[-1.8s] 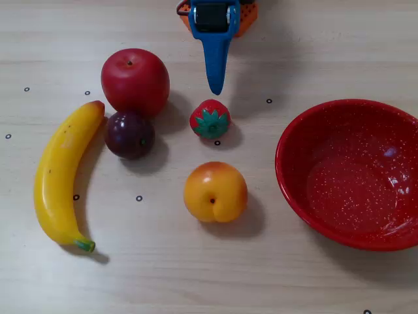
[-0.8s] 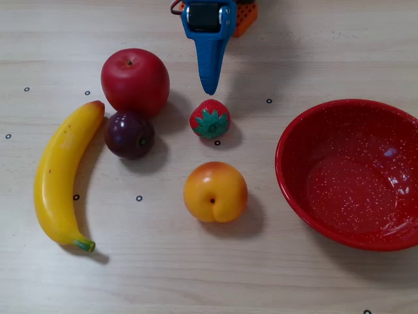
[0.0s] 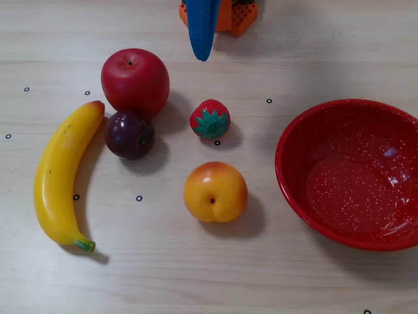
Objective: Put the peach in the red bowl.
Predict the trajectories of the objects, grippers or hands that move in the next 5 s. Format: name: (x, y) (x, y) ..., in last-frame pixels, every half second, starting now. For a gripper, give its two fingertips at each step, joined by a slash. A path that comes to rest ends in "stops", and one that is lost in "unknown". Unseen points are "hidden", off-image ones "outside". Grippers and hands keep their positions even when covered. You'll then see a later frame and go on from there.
yellow-orange peach: (216, 192) (216, 192) (216, 192) (216, 193) (216, 198) (216, 206) (216, 209) (216, 207) (216, 205) (216, 203) (216, 198)
blue robot gripper: (202, 60)/(203, 59) (199, 150)/(202, 125) (211, 216)/(213, 163) (220, 241)/(220, 169) (222, 255)/(220, 177) (222, 257)/(220, 182) (211, 259)/(213, 183) (198, 260)/(204, 182) (203, 262)/(207, 180) (209, 259)/(211, 178) (214, 251)/(214, 173)

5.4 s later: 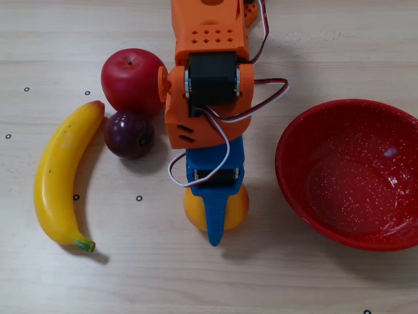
yellow-orange peach: (216, 201) (216, 192) (313, 151) (404, 120) (376, 176) (375, 206) (366, 209) stops
blue robot gripper: (215, 245)/(215, 175) (215, 235)/(215, 167) (315, 189)/(296, 135) (416, 153)/(372, 113) (406, 209)/(348, 157) (388, 193)/(337, 150) (301, 91)/(295, 80) (232, 40)/(231, 39) (211, 68)/(211, 66) (202, 93)/(203, 89) (202, 94)/(203, 90)

